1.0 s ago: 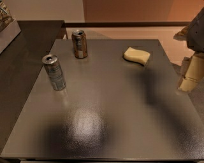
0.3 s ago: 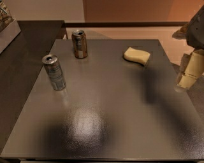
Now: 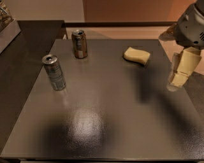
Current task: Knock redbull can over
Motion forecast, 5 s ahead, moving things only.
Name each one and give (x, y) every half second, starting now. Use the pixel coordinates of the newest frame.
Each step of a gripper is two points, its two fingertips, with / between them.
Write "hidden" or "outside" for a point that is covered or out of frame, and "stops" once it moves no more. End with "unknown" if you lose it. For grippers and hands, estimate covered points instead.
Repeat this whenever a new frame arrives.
slim silver-blue Red Bull can: (54, 72) (54, 72) (54, 72) (54, 72) (54, 72) (54, 72) (54, 72) (54, 72) (55, 72) (57, 64) (69, 61)
robot gripper: (171, 89)/(160, 38) (150, 97)/(134, 46) (123, 103)/(109, 53) (100, 102)/(92, 54) (82, 99)/(78, 53) (69, 101)/(66, 57) (58, 99)/(58, 56) (49, 84)/(51, 57) (44, 73)/(47, 60) (46, 65)/(48, 53) (58, 63)/(60, 51)

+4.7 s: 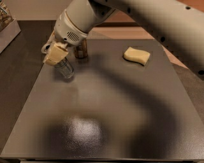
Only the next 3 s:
slim silver-blue Red Bull can: (58, 61) (74, 60) (90, 59) (104, 62) (111, 71) (113, 75) (112, 77)
robot gripper: (46, 62)/(48, 51) (64, 63)/(65, 52) (82, 64)/(82, 53) (96, 69)/(95, 56) (104, 79)/(102, 66) (107, 86)/(103, 68) (110, 93)/(102, 62)

